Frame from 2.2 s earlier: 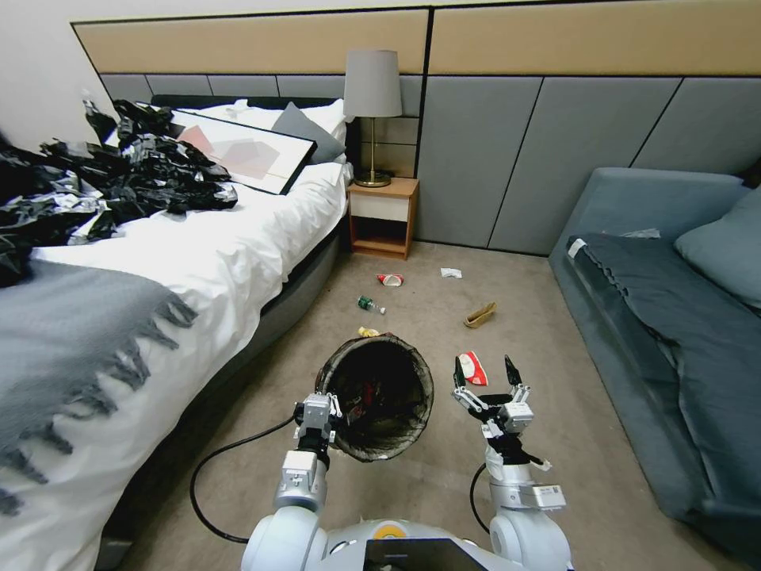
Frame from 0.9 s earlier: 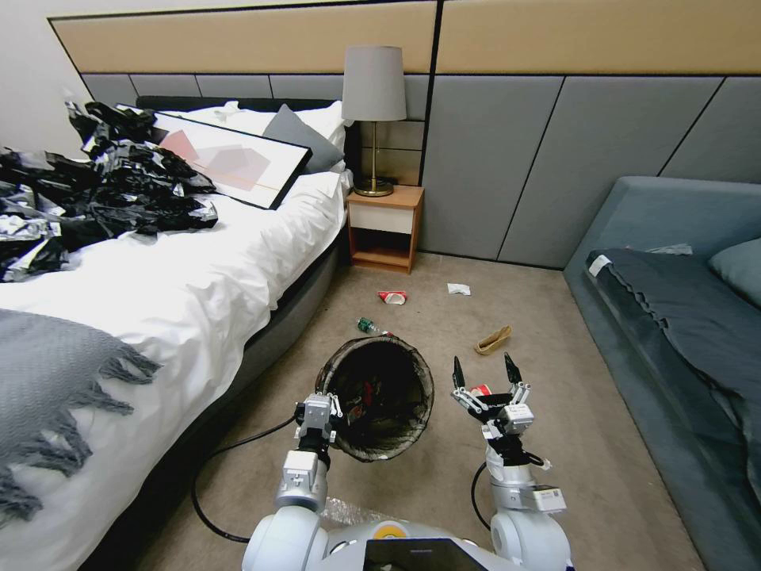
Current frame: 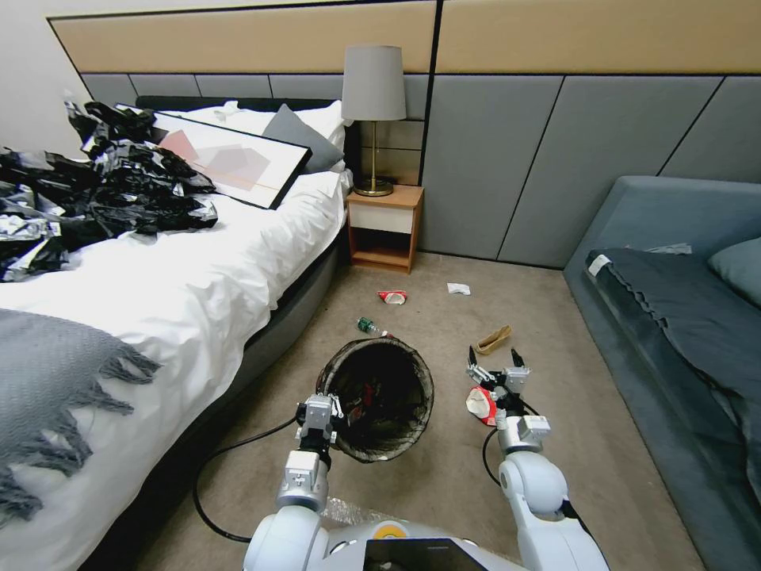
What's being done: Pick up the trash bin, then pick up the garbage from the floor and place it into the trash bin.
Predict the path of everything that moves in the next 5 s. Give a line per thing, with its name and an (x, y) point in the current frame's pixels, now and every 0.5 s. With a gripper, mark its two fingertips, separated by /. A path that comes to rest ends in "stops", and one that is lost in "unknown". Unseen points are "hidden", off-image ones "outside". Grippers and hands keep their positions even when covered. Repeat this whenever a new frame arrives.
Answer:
large crushed red and white paper cup: (482, 404) (482, 404) (482, 404) (482, 404) (482, 404) (483, 404) (484, 404) (473, 381) (453, 343) (433, 305) (405, 336)
robot's right gripper: (510, 350)/(470, 349) (507, 373)/(472, 373) (504, 395)/(472, 395) (497, 395)/(467, 395) (497, 396)/(468, 395) (490, 403)/(473, 402) (483, 408)/(482, 408) (486, 400)/(485, 400) (472, 348)/(472, 348) (420, 319)/(420, 319) (385, 362)/(385, 362)

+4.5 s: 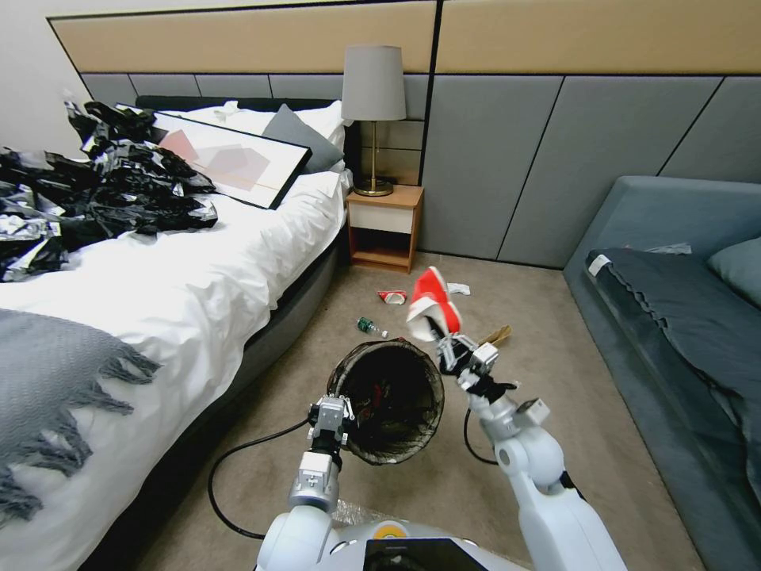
black-lined trash bin: (385, 402) (385, 402) (385, 402) (386, 401) (386, 401) (385, 401) (384, 399) (383, 397) (382, 397) (379, 394) (368, 388)
large crushed red and white paper cup: (433, 305) (405, 336) (386, 365) (380, 387) (377, 403) (379, 407) (388, 405) (401, 402) (408, 408) (393, 405) (368, 395)
robot's left gripper: (343, 378)/(344, 378) (344, 379)/(345, 379) (342, 379)/(343, 379) (344, 379)/(344, 379) (345, 378)/(345, 378) (343, 379)/(344, 379) (341, 376)/(342, 376) (340, 375)/(341, 375) (340, 375)/(341, 375) (338, 372)/(338, 373) (325, 368)/(325, 368)
robot's right gripper: (420, 319)/(420, 319) (385, 362)/(385, 362) (385, 369)/(385, 369) (385, 380)/(376, 390) (396, 373)/(370, 401) (401, 366)/(369, 402) (421, 355)/(384, 387) (441, 367)/(403, 389) (444, 388)/(407, 404) (445, 401)/(409, 415) (449, 404)/(412, 419)

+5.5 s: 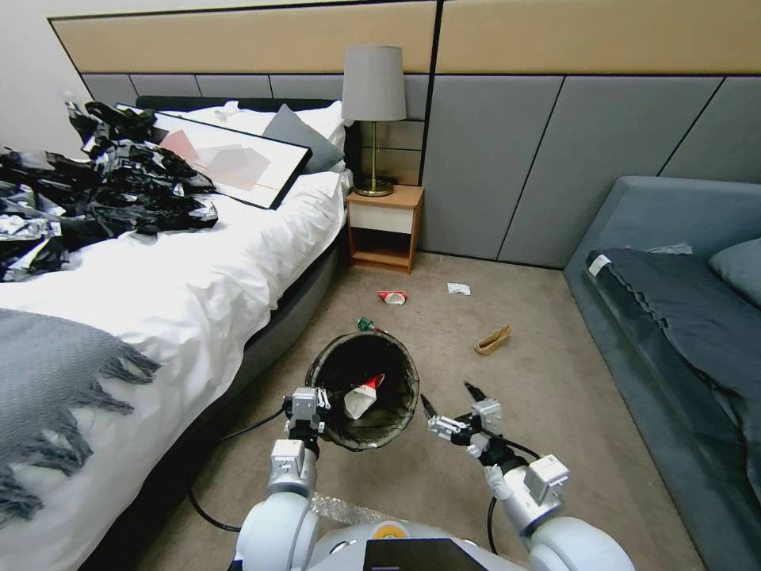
brown paper bag: (493, 340) (493, 340) (493, 340) (493, 340) (493, 340) (505, 367) (517, 398) (528, 422) stops
white tissue packet: (459, 289) (459, 289) (459, 289) (459, 289) (459, 289) (464, 305) (471, 322) (476, 335) stops
robot's right gripper: (464, 384)/(421, 396) (506, 362)/(457, 365) (532, 359)/(478, 359) (535, 368)/(483, 367) (533, 367)/(482, 366) (533, 368)/(482, 367) (534, 367)/(484, 366) (539, 364)/(487, 364) (546, 367)/(495, 364) (557, 407)/(510, 394) (550, 432)/(510, 417)

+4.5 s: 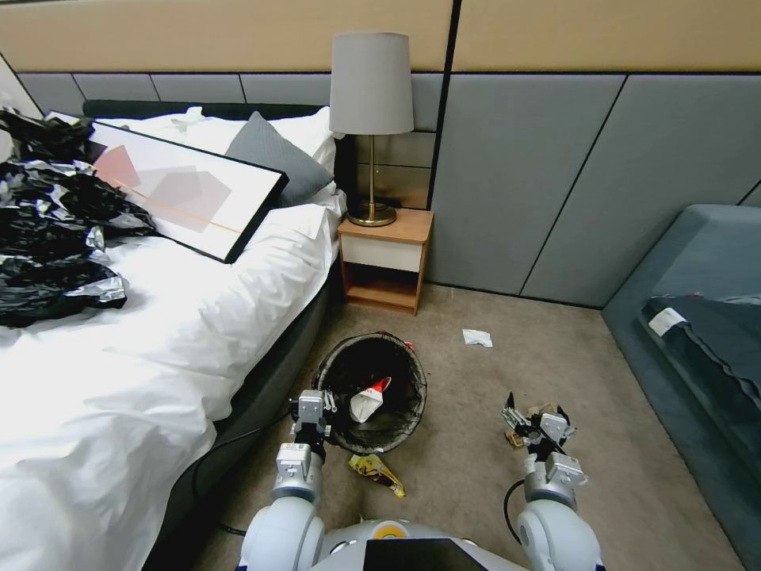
black-lined trash bin: (370, 394) (372, 395) (374, 396) (376, 397) (377, 397) (379, 398) (381, 400) stops
large crushed red and white paper cup: (369, 401) (371, 402) (373, 403) (374, 404) (376, 405) (378, 405) stops
brown paper bag: (530, 426) (530, 426) (530, 426) (527, 422) (522, 414) (517, 407) (477, 374) (427, 336) (405, 332) (401, 351) (397, 371)
robot's left gripper: (325, 374)/(326, 374) (327, 375)/(327, 375) (331, 375)/(331, 375) (334, 376)/(334, 376) (336, 377)/(337, 378) (337, 377)/(338, 377) (337, 377)/(338, 377) (340, 379)/(341, 379) stops
robot's right gripper: (557, 407)/(510, 394) (550, 432)/(510, 417) (545, 444)/(511, 426) (532, 433)/(506, 419) (522, 422)/(513, 418) (521, 421)/(521, 421) (523, 404)/(523, 404) (469, 337)/(469, 337) (402, 390)/(402, 390) (400, 403)/(400, 403) (410, 398)/(405, 404)

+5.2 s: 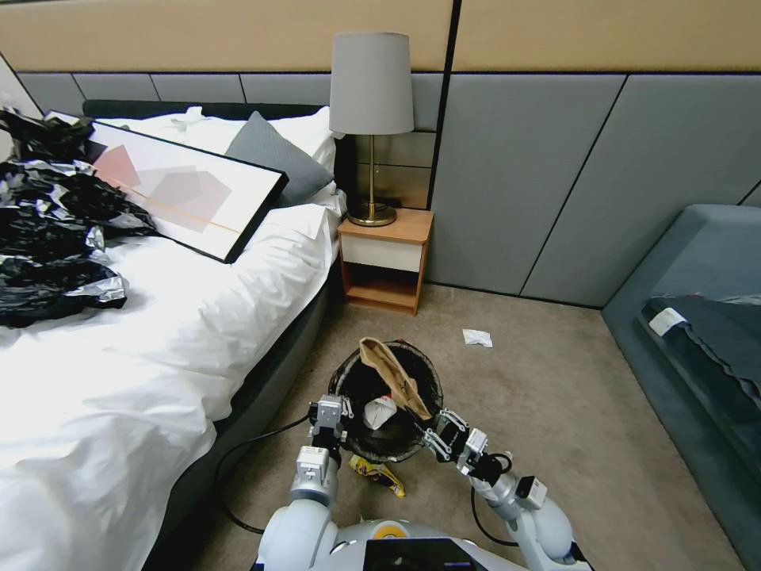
brown paper bag: (395, 378) (383, 403) stops
white tissue packet: (477, 338) (477, 338) (477, 338) (477, 338) (477, 338) (477, 338) (482, 348) (491, 371) (503, 398) stops
yellow snack wrapper: (376, 473) (376, 473) (376, 473) (376, 473) (376, 473) (376, 475) (376, 487) (374, 511) stops
plastic bottle with green label: hidden hidden hidden hidden hidden hidden hidden (369, 471) (375, 482) (377, 454) hidden
robot's right gripper: (415, 396)/(404, 410) (427, 392)/(401, 426) (431, 378)/(400, 425) (567, 330)/(508, 329) (559, 378)/(509, 371) (557, 378)/(507, 372) (559, 376)/(509, 371) (557, 376)/(507, 371) (555, 373)/(506, 370) (560, 369)/(510, 367) (564, 366)/(516, 363)

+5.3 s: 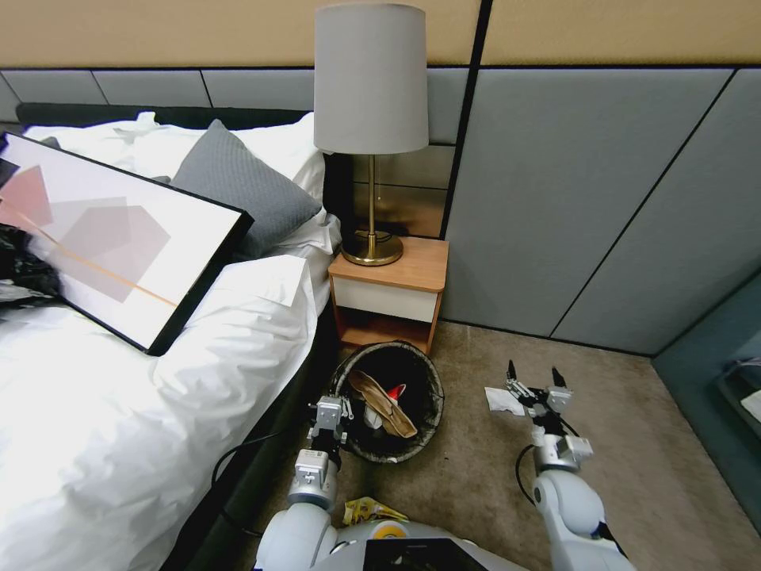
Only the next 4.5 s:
white tissue packet: (504, 401) (504, 401) (504, 401) (504, 401) (504, 401) (504, 401) (504, 401) (503, 400) (503, 398) (491, 367)
robot's right gripper: (548, 369)/(507, 363) (526, 380)/(492, 375) (515, 382)/(484, 377) (512, 384)/(483, 380) (516, 398)/(486, 393) (516, 405)/(488, 400) (513, 407)/(489, 402) (507, 409)/(500, 407) (504, 407)/(504, 407) (497, 375)/(497, 375)

